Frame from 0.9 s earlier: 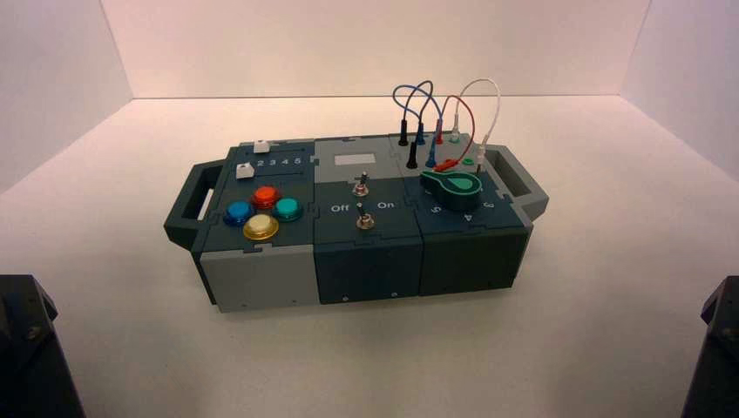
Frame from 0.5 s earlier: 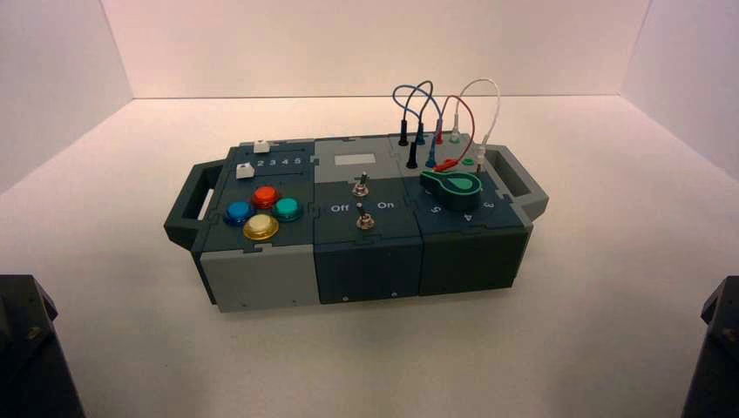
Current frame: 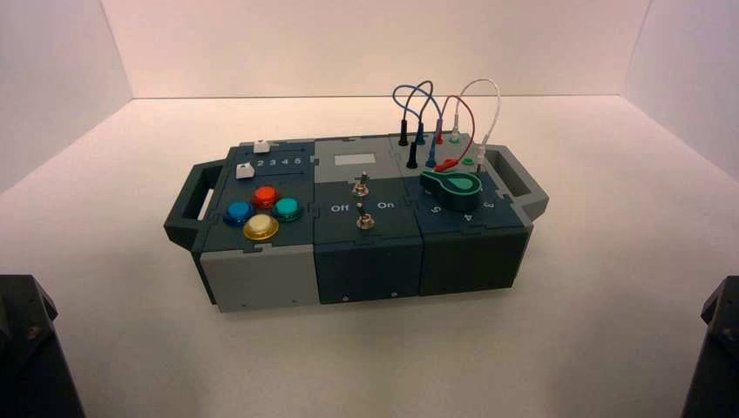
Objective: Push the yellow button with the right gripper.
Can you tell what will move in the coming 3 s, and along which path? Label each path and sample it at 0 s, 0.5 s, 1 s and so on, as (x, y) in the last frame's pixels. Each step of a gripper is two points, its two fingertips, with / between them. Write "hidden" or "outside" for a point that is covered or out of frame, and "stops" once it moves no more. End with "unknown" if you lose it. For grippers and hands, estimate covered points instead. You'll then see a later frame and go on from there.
robot's left gripper: outside outside outside (64, 5)/(64, 5) (62, 10)/(62, 10) (59, 20)/(59, 20) (55, 31)/(55, 31)
robot's right gripper: outside outside outside (461, 22)/(461, 22) (337, 105)/(337, 105) (291, 159)/(291, 159) (264, 198)/(265, 198)

